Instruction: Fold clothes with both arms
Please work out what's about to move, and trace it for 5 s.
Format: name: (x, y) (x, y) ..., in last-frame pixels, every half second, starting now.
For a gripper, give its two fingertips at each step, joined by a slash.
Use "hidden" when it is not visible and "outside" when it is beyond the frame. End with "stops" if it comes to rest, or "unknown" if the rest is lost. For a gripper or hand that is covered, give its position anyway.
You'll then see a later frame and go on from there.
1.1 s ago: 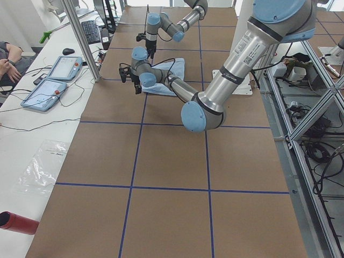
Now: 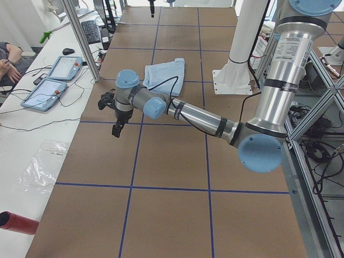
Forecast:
robot's left gripper: (118, 133)/(126, 121) (123, 161)/(134, 147) (132, 177)/(143, 162) (136, 186)/(145, 169) (146, 191)/(153, 173) (148, 193)/(155, 175) (147, 192)/(154, 174) (147, 192)/(154, 174) (149, 189)/(154, 170) stops
robot's right gripper: (153, 20)/(152, 14) (164, 8)/(162, 3) (171, 6)/(169, 2) (172, 4)/outside (172, 4)/outside (175, 3)/outside stops

